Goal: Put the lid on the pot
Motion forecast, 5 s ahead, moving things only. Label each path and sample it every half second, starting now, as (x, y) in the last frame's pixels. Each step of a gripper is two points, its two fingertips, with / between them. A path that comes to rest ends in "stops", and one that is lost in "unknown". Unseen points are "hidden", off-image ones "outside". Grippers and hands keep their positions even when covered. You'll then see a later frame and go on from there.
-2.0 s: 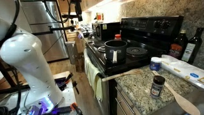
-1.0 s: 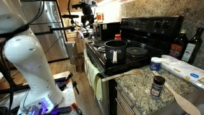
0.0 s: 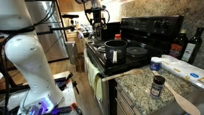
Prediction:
gripper: (103, 30)/(95, 30) (107, 36)/(99, 35) (107, 38)/(99, 37) (107, 38)/(99, 37) (106, 41)/(98, 40) (105, 46)/(97, 46) (105, 45)/(98, 46) (105, 44)/(98, 45) (107, 45)/(99, 46) (106, 47)/(101, 47) (104, 47)/(103, 47)

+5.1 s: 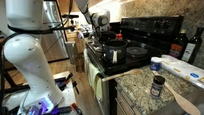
glass pot lid with metal rim: (104, 49) (102, 46) (102, 37) (106, 31) (109, 33) (111, 37) (113, 40) (115, 42) stops
gripper: (104, 47)/(102, 47) (103, 44)/(101, 44) (103, 35)/(101, 35) (107, 29)/(104, 29) (110, 30)/(108, 29) (112, 37)/(110, 37) (115, 38)/(112, 38) (116, 40)/(113, 40) (116, 40)/(113, 40) (116, 41)/(114, 41) (117, 41)/(115, 42)

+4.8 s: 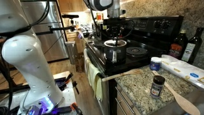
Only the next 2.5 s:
gripper: (117, 41)/(114, 41) (117, 41)/(115, 42) (115, 40)/(108, 40) (109, 25)/(98, 26) (95, 23)/(85, 23) (84, 26)/(76, 24)

